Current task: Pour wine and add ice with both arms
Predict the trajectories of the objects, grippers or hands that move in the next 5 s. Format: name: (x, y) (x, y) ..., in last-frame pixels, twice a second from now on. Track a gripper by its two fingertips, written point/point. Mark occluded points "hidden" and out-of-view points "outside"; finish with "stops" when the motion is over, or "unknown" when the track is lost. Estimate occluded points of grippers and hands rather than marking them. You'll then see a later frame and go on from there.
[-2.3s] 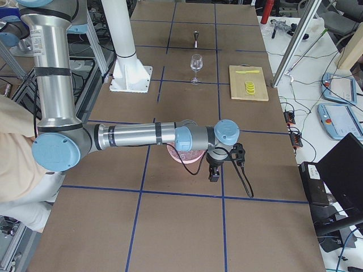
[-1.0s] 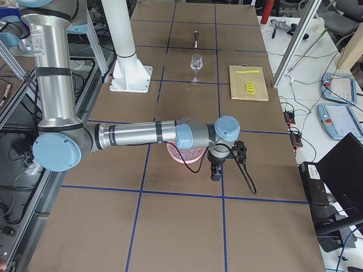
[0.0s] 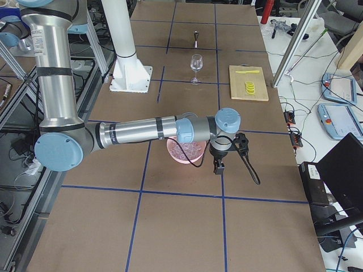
robot's left gripper: outside outside (211, 9)/(208, 11) (203, 21)/(202, 25) (193, 23)/(191, 27) (187, 28)/(183, 32) (185, 32)/(182, 36) (187, 34)/(184, 38) (188, 36)/(186, 42) (189, 36)/(188, 42) (192, 37)/(191, 42)

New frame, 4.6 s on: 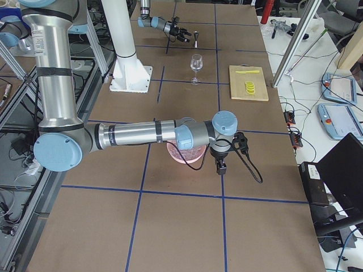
steel jigger: (196, 40) (196, 40) (196, 40) (196, 40) (196, 40) (196, 41) (197, 41) (200, 38) stops
robot's left gripper: (190, 36)/(189, 42) (193, 37)/(192, 43) (195, 37)/(194, 42) (196, 37)/(195, 43) (196, 39)/(196, 44) (197, 42)/(196, 44) (198, 42)/(198, 44) (202, 38)/(202, 39) (205, 39)/(205, 40) (206, 33)/(204, 35) (204, 34)/(202, 37)

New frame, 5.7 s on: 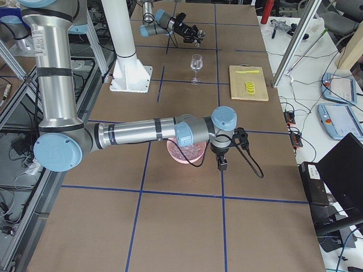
robot's left gripper: (201, 41)/(200, 43) (198, 49)/(196, 51) (201, 47)/(199, 49) (203, 46)/(200, 48) (207, 44)/(204, 46) (207, 42)/(205, 45) (206, 42)/(204, 45) (206, 42)/(204, 44) (206, 42)/(204, 44) (206, 42)/(204, 44) (208, 39)/(206, 41)

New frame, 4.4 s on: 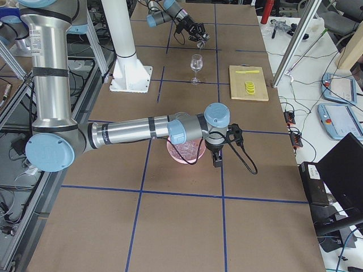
steel jigger: (202, 41) (204, 39) (205, 34) (205, 28) (203, 24) (202, 20) (200, 19) (197, 21) (194, 24) (190, 27) (189, 29)
robot's left gripper: (206, 42)/(204, 44) (207, 40)/(204, 43) (210, 35)/(208, 37) (206, 29)/(205, 32) (202, 23)/(200, 26) (201, 20)/(200, 22) (199, 24)/(198, 26) (198, 22)/(198, 24) (193, 27)/(192, 29) (190, 30)/(190, 32) (190, 31)/(189, 32)

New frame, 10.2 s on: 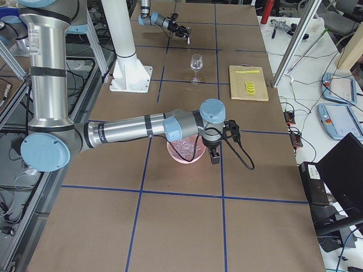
robot's left gripper: (188, 35)/(187, 38) (188, 36)/(185, 39) (186, 33)/(184, 37) (184, 31)/(180, 35) (189, 21)/(184, 27) (201, 14)/(196, 22) (211, 10)/(207, 16) (212, 8)/(209, 12) stops
robot's right gripper: (208, 143)/(213, 161) (208, 143)/(213, 161) (208, 143)/(213, 161) (208, 143)/(213, 160) (208, 143)/(213, 160) (211, 139)/(217, 156) (204, 133)/(207, 150) (190, 132)/(191, 147) (184, 134)/(183, 148) (184, 139)/(183, 151) (185, 142)/(184, 150)

